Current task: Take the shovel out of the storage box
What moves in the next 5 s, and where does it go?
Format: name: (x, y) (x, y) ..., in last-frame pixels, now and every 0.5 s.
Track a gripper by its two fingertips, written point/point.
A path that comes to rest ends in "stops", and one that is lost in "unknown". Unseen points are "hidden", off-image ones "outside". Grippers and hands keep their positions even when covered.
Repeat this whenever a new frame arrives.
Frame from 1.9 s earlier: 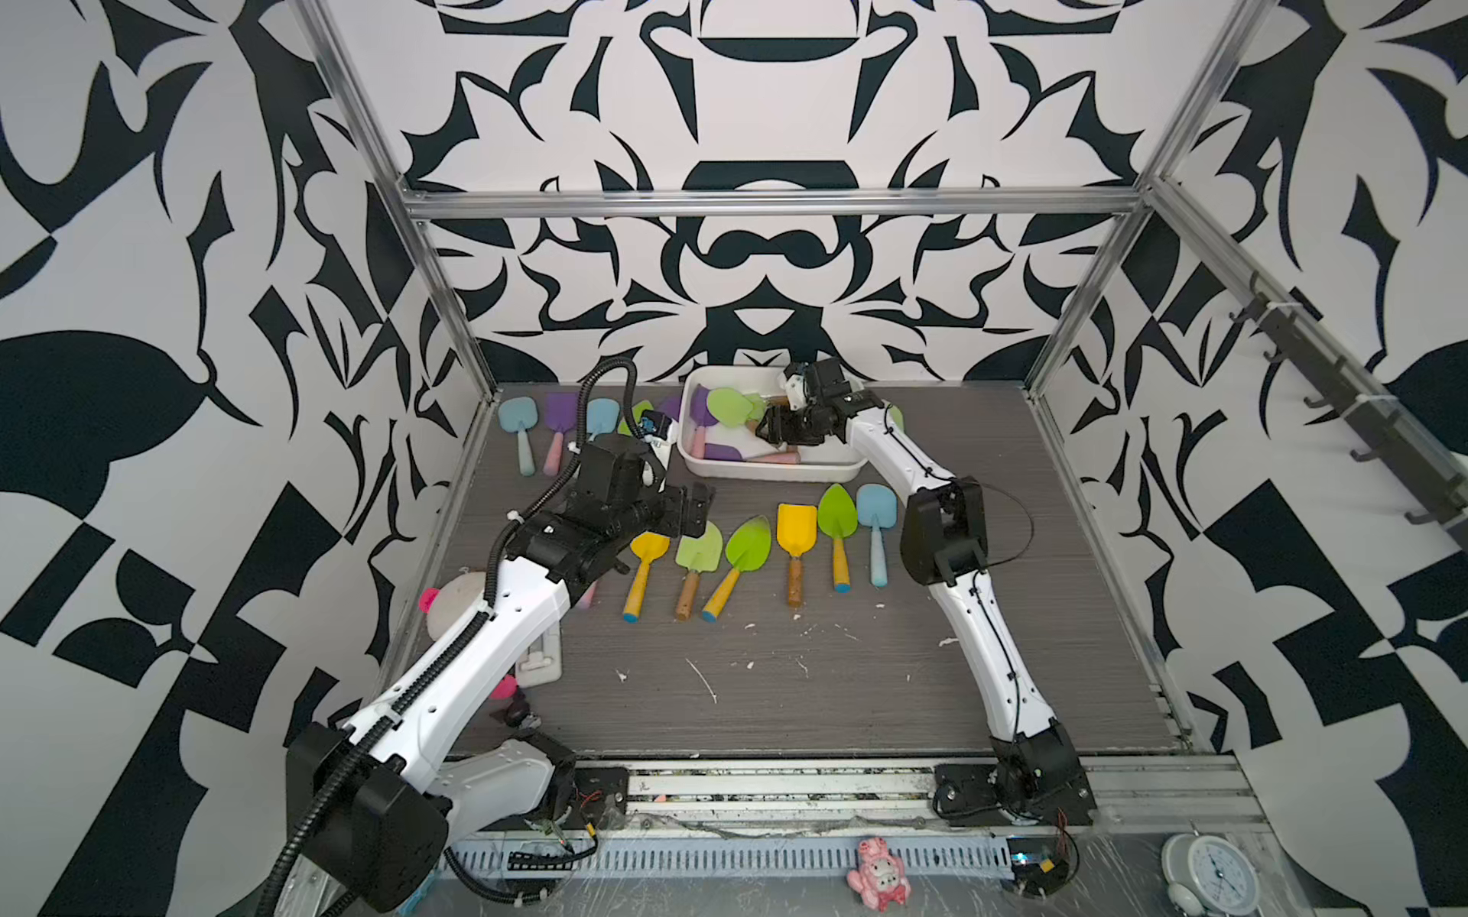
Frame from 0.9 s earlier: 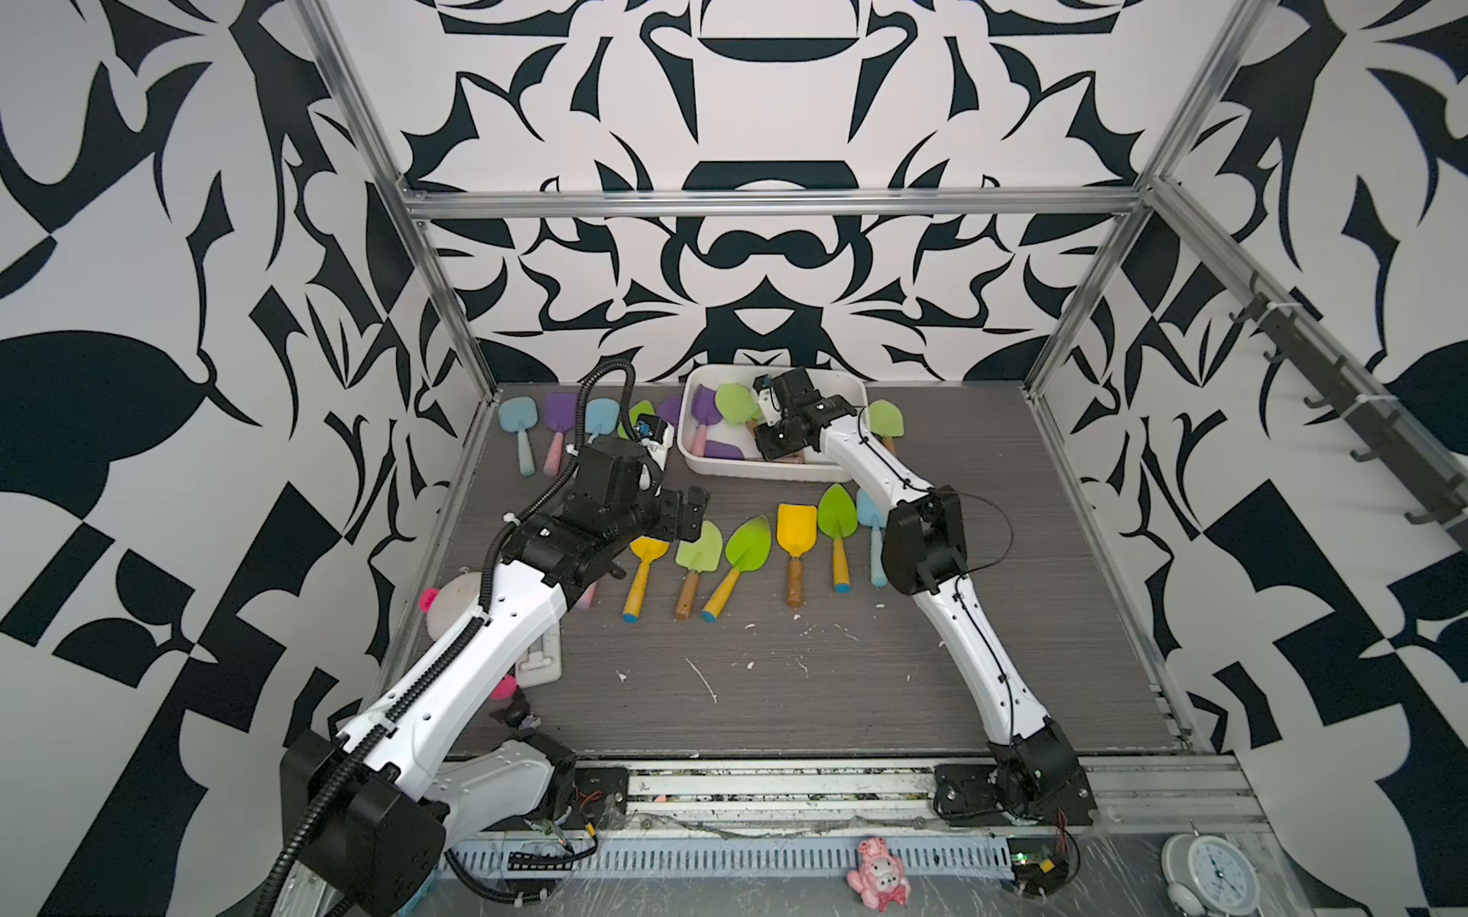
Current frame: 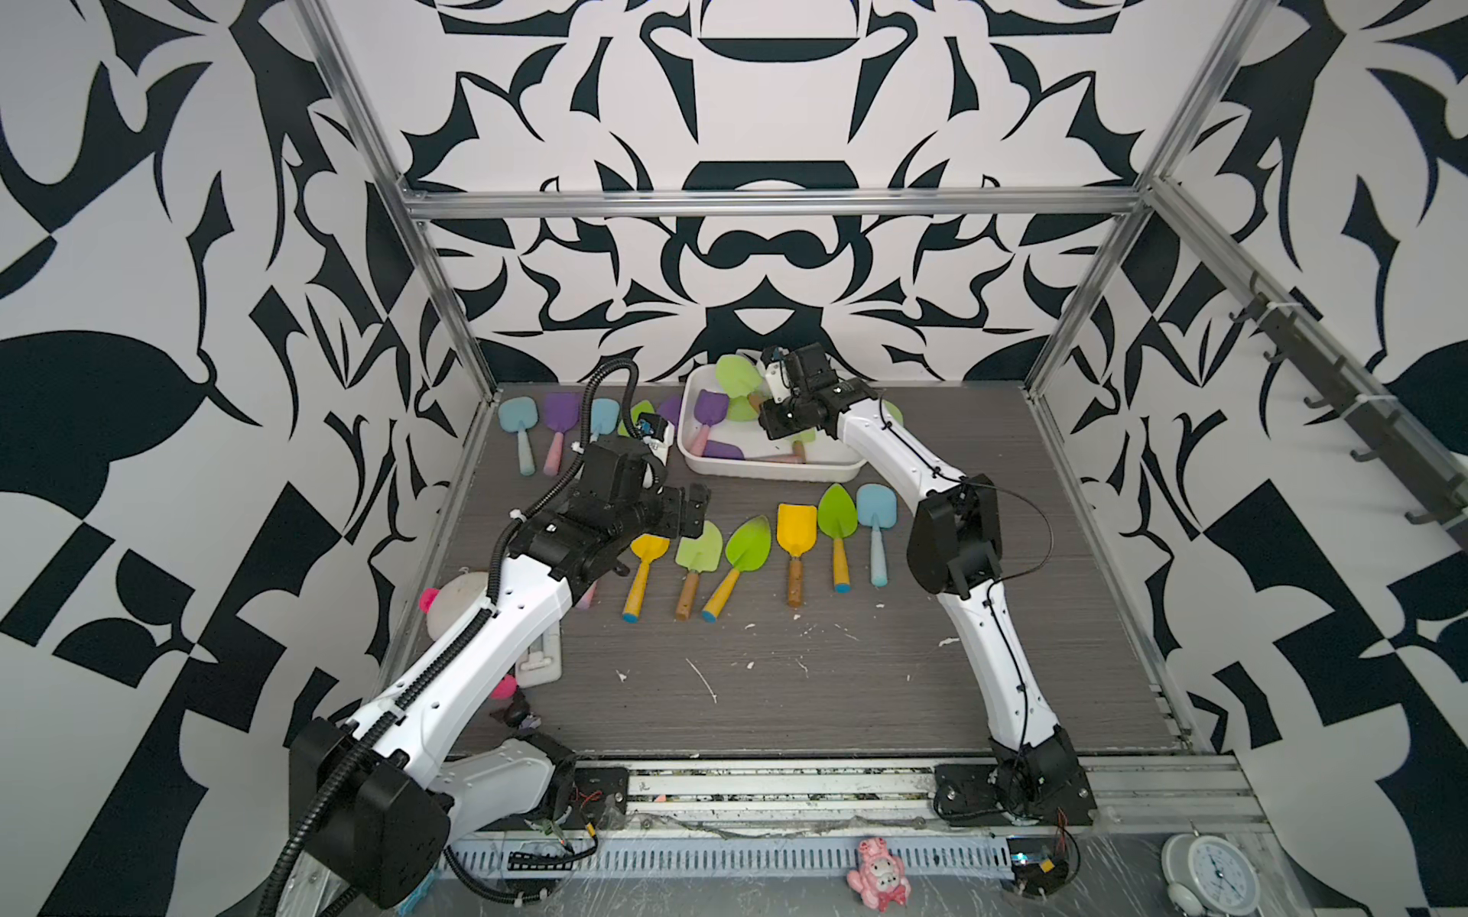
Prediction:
light green pointed shovel with wooden handle: (748, 385) (750, 376) (794, 365) (839, 359) (872, 371) (892, 390) (913, 409) (929, 425) stops
robot's left gripper: (647, 482)/(709, 494) (650, 477)/(711, 488) (657, 467)/(718, 480) (675, 456)/(733, 475) (684, 448)/(741, 471) stops
robot's right gripper: (759, 421)/(769, 418) (765, 411)/(776, 408) (802, 402)/(813, 401) (846, 399)/(857, 399) (877, 412)/(889, 413) (920, 436)/(931, 438) (925, 453)/(935, 456) (929, 452)/(940, 454) (927, 458)/(937, 460) (922, 462)/(940, 466) (918, 453)/(951, 461)

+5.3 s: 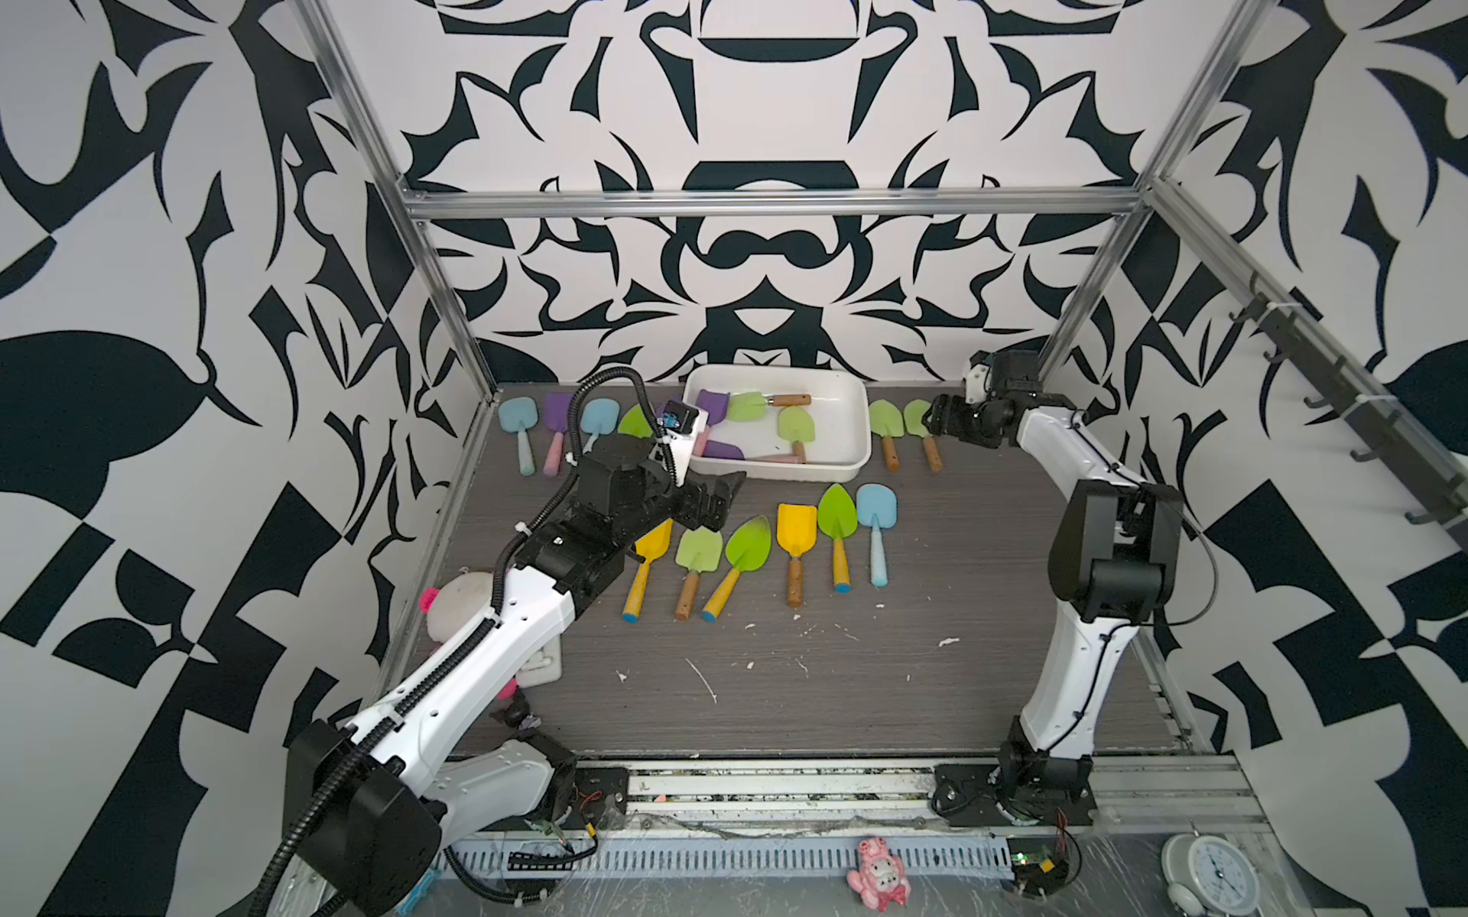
light green square shovel with wooden handle: (796, 433) (796, 433) (796, 433) (796, 433) (796, 433) (796, 433) (798, 433) (800, 410) (801, 393) (816, 381) (857, 379)
robot's left gripper: (688, 446)/(745, 476) (688, 450)/(744, 479) (681, 450)/(739, 479) (673, 447)/(733, 476) (671, 458)/(730, 487) (664, 462)/(724, 490) (663, 462)/(723, 490) (664, 463)/(724, 491) (665, 462)/(724, 489) (671, 459)/(729, 487) (679, 457)/(737, 486)
robot's right gripper: (924, 420)/(961, 430) (911, 403)/(945, 417) (851, 369)/(886, 379) (798, 404)/(829, 413) (787, 437)/(814, 442) (792, 457)/(816, 459) (798, 460)/(809, 460) (796, 440)/(807, 440) (795, 416)/(806, 416) (806, 412)/(817, 411) (855, 409)/(867, 409)

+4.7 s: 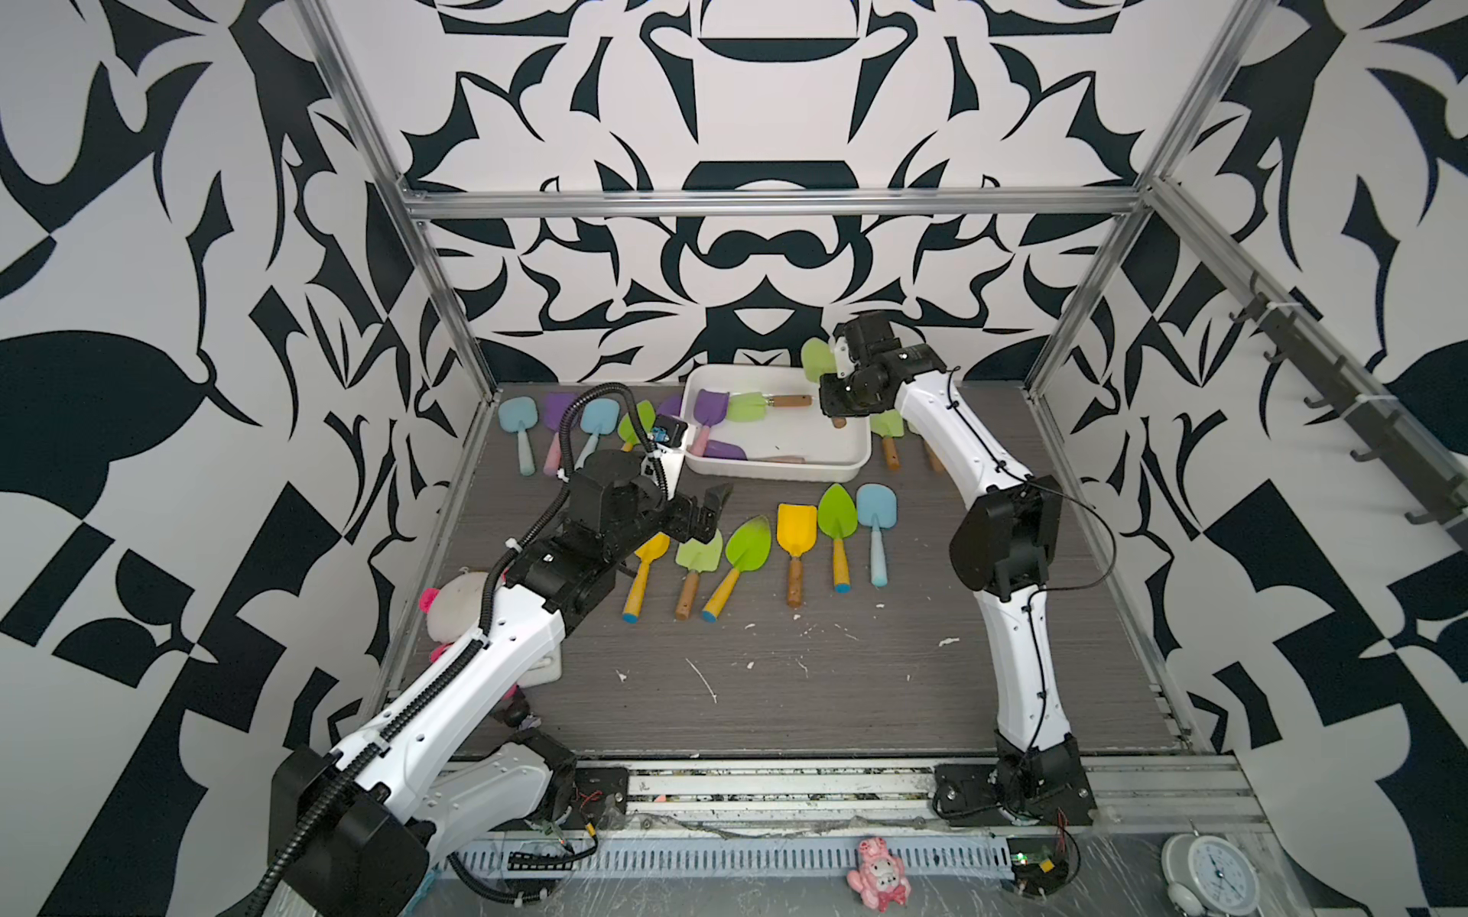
light green square shovel with wooden handle: (826, 376) (878, 380) (930, 385) (963, 394) (968, 414) (965, 427) stops
robot's right gripper: (824, 404)/(835, 404) (880, 411)/(891, 411) (938, 414)/(951, 415) (964, 421)/(976, 422) (964, 444)/(975, 445) (962, 449)/(974, 449) (961, 453)/(973, 453) (958, 454)/(975, 454) (954, 452)/(983, 453) (961, 413)/(1005, 419) (949, 389)/(991, 405)

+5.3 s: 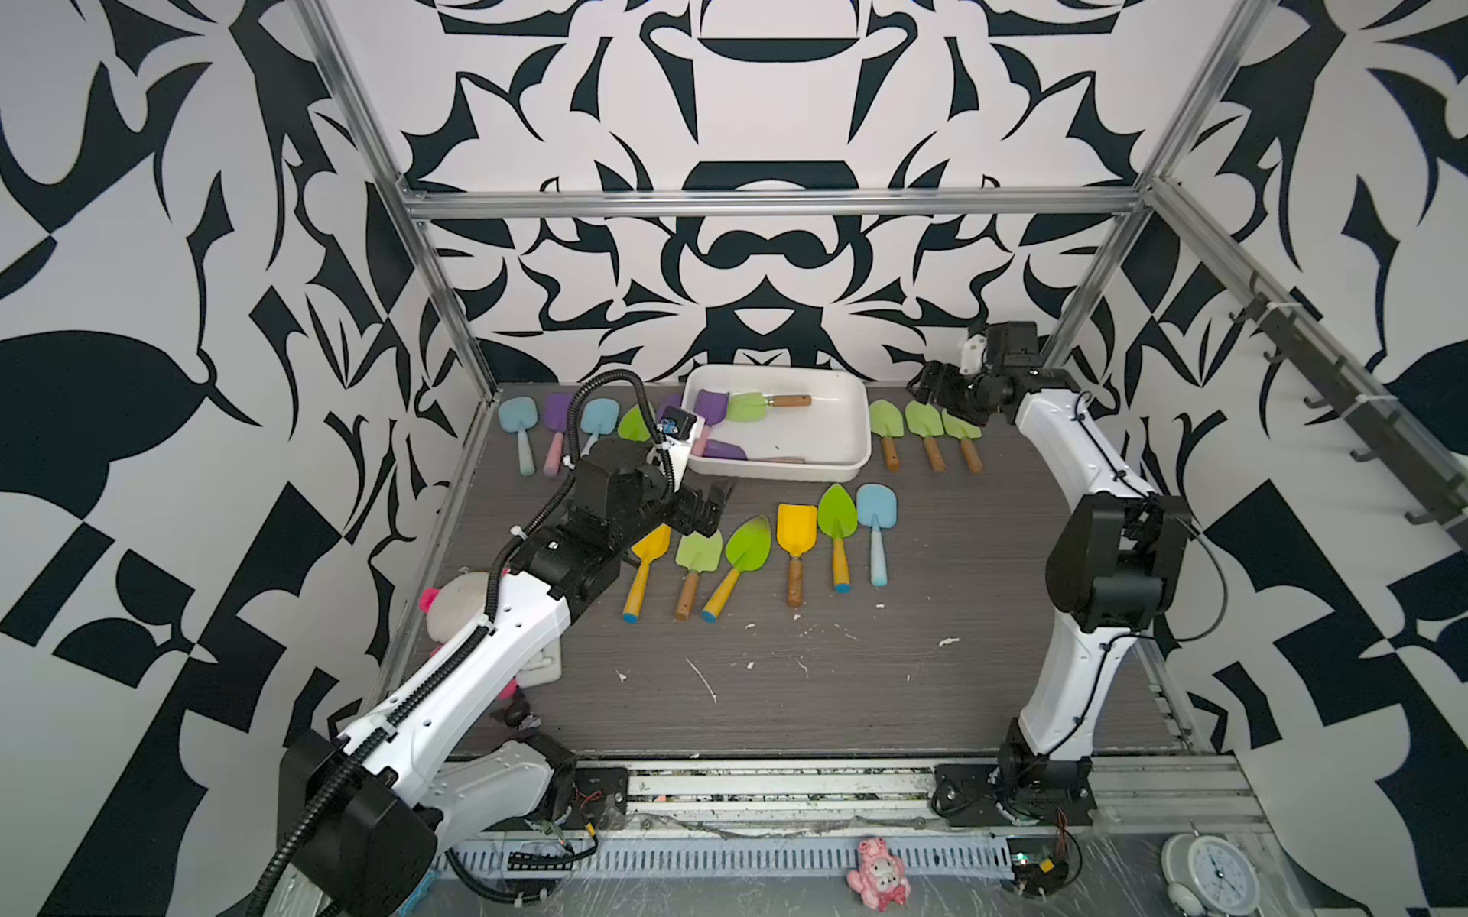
purple shovel with pink handle: (707, 417) (707, 417) hidden hidden hidden hidden (720, 420) stops
robot's left gripper: (678, 450)/(736, 481) (673, 452)/(732, 479) (677, 421)/(733, 434) (693, 416)/(727, 419) (697, 426)/(724, 430) (698, 433)/(719, 437) (711, 438)/(722, 440) (732, 412)/(736, 412) (724, 389)/(756, 395) (704, 430)/(732, 441) (718, 437)/(728, 440)
robot's right gripper: (908, 387)/(946, 403) (846, 404)/(882, 415) (832, 405)/(869, 415) (832, 401)/(868, 412) (815, 414)/(849, 424) (816, 417)/(850, 427) (816, 416)/(848, 426) (820, 431)/(853, 441) (823, 422)/(855, 436) stops

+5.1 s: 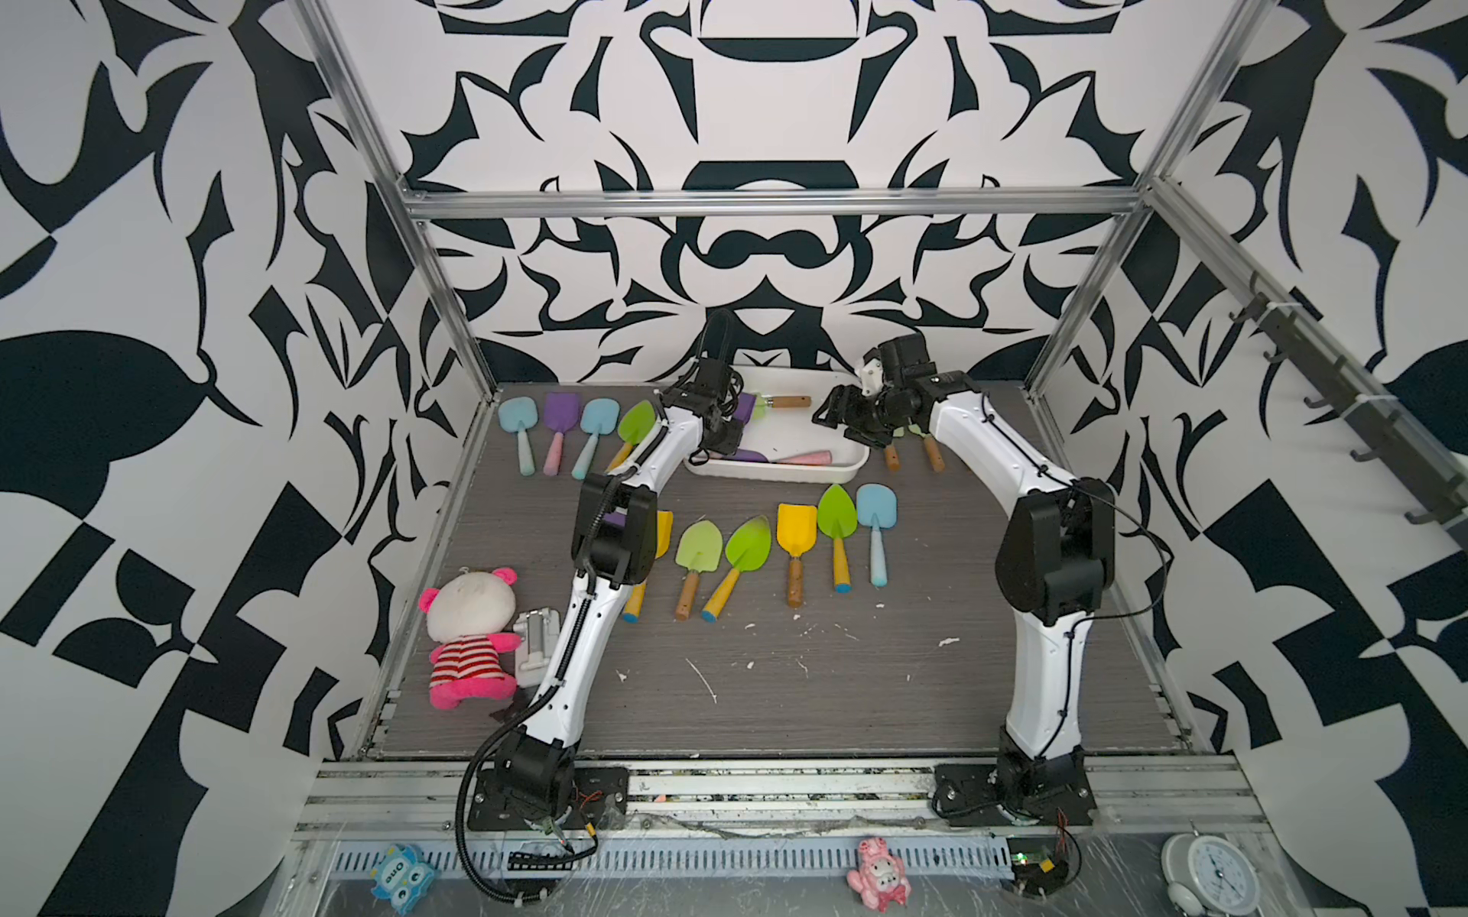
purple shovel with pink handle: (729, 420) (738, 406) (755, 406) (768, 424) (898, 460) (929, 517) (930, 541) stops
robot's left gripper: (720, 437)/(730, 441) (732, 425)/(743, 427) (749, 421)/(760, 423) (764, 437)/(775, 439) (773, 411)/(815, 416) (734, 395)/(781, 399) (721, 426)/(769, 425) (674, 436)/(723, 424) (663, 455)/(710, 435) (670, 470)/(709, 452) (682, 466)/(713, 451)
robot's right gripper: (813, 419)/(843, 433) (792, 404)/(819, 419) (761, 400)/(784, 414) (777, 407)/(783, 410) (885, 417)/(889, 419) (937, 515)/(941, 516) (931, 493)/(959, 499) (823, 399)/(853, 395) (788, 447)/(815, 439) (785, 469)/(808, 453) (786, 457)/(793, 451)

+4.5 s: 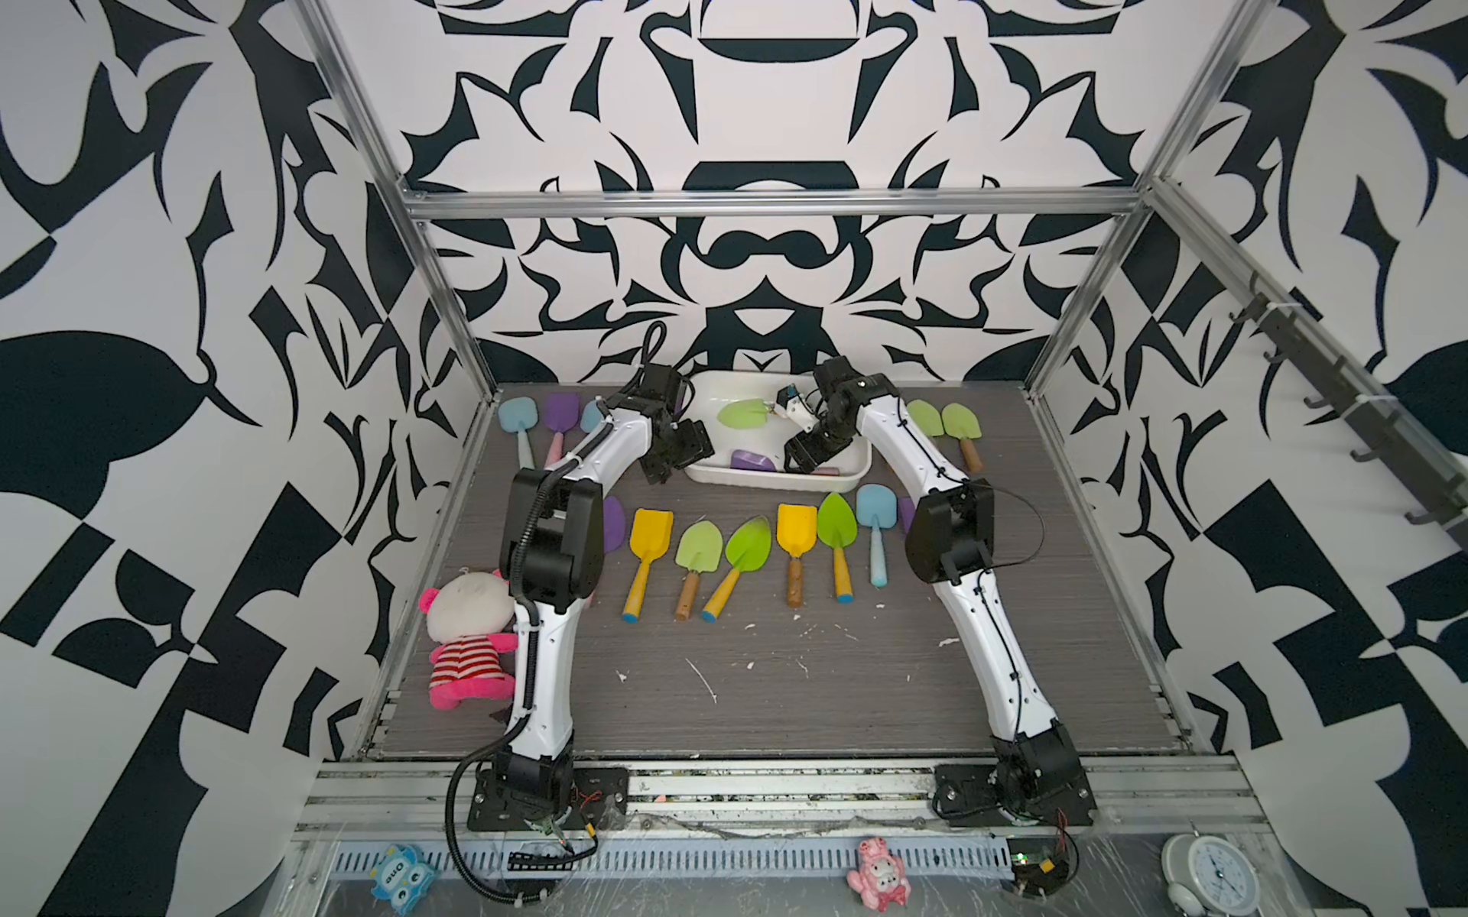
purple shovel with pink handle: (775, 465) (784, 447) (794, 438) (931, 433) (979, 514) (975, 518) (975, 518) (975, 518) hidden hidden hidden
robot's left gripper: (670, 470)/(709, 452) (682, 466)/(713, 451) (685, 451)/(717, 434) (685, 405)/(722, 386) (687, 400)/(727, 383) (676, 377)/(725, 359) (648, 419)/(699, 403) (638, 446)/(689, 429) (634, 453)/(683, 435) (641, 441)/(691, 428) (650, 435)/(699, 424)
robot's right gripper: (785, 469)/(808, 453) (786, 457)/(793, 451) (798, 449)/(804, 445) (925, 445)/(934, 443) (973, 521)/(982, 521) (960, 517)/(992, 522) (854, 513)/(884, 517) (831, 559)/(845, 561) (825, 565)/(844, 566) (801, 436)/(830, 433) (802, 412)/(829, 404)

